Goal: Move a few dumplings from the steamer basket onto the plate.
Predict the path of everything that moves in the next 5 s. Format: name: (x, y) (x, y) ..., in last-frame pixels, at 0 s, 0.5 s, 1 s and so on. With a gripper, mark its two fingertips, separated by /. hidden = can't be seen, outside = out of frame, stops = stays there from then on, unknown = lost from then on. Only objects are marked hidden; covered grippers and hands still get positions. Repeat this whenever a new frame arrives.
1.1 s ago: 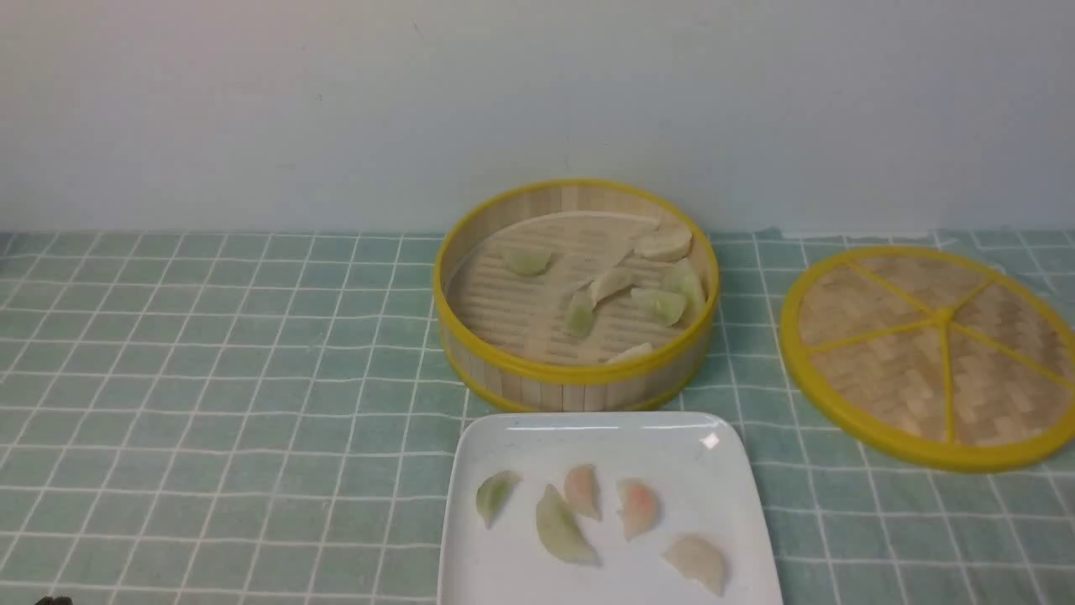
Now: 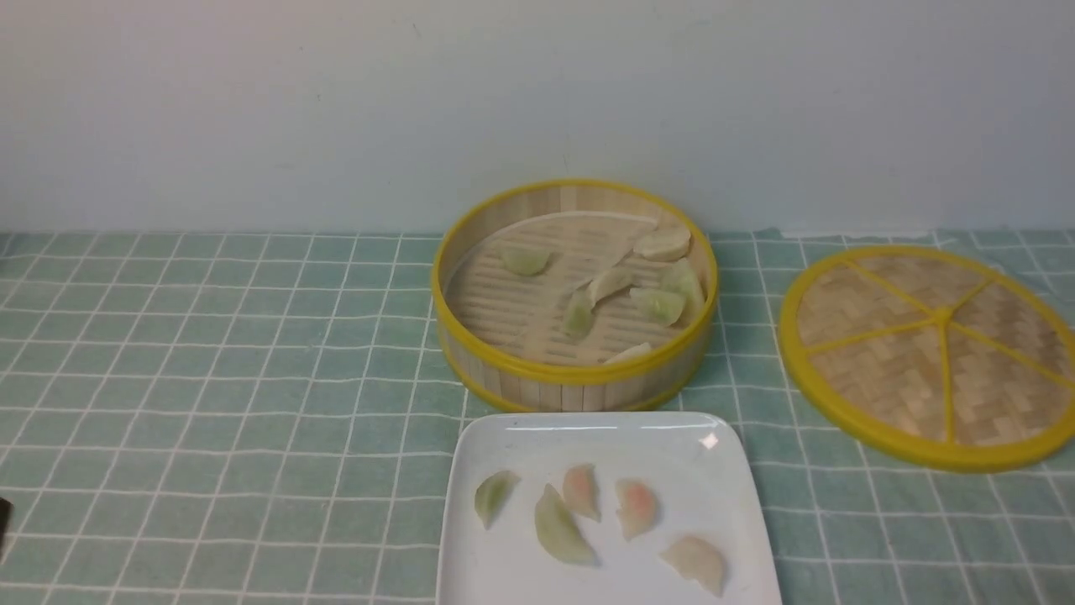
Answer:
pale green dumpling: (580, 314) (580, 314) (580, 314) (580, 314) (580, 314) hidden hidden hidden (545, 565) (585, 576) (601, 581)
robot's left gripper: (14, 513)/(14, 513) outside (331, 332)/(331, 332) (523, 283)/(523, 283) (550, 289)/(584, 306) (561, 311)/(578, 322) (534, 210)/(554, 223) (493, 447)/(516, 461) (556, 548)/(579, 567) (590, 501)/(628, 531) (458, 199)/(458, 199)

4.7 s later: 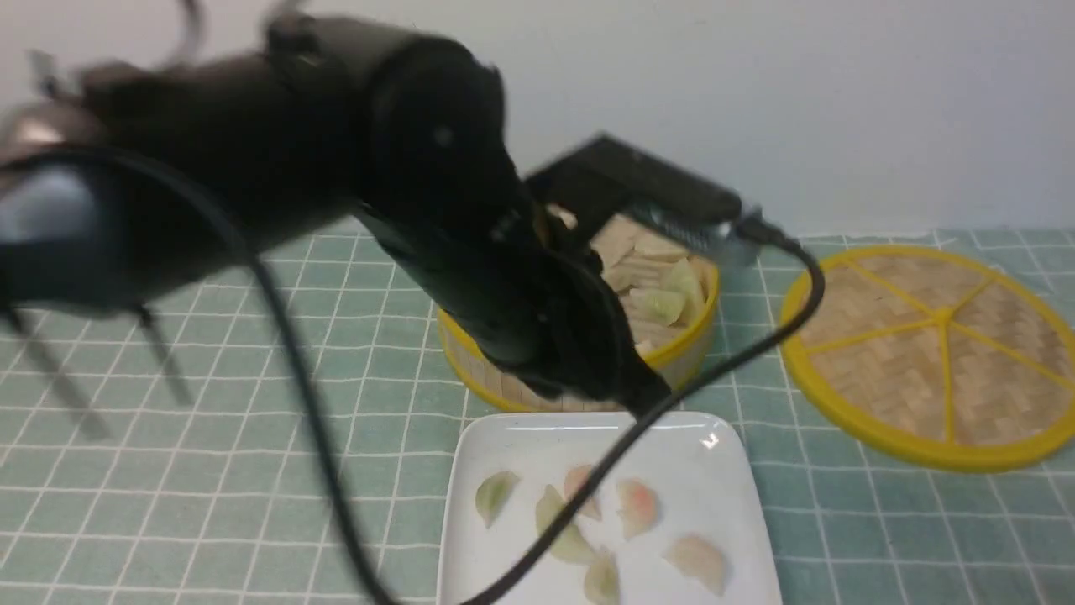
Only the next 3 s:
robot's left gripper: (595, 389)/(599, 393) (351, 206)/(351, 206) (185, 343)/(185, 343) (82, 489)/(82, 489) outside stops

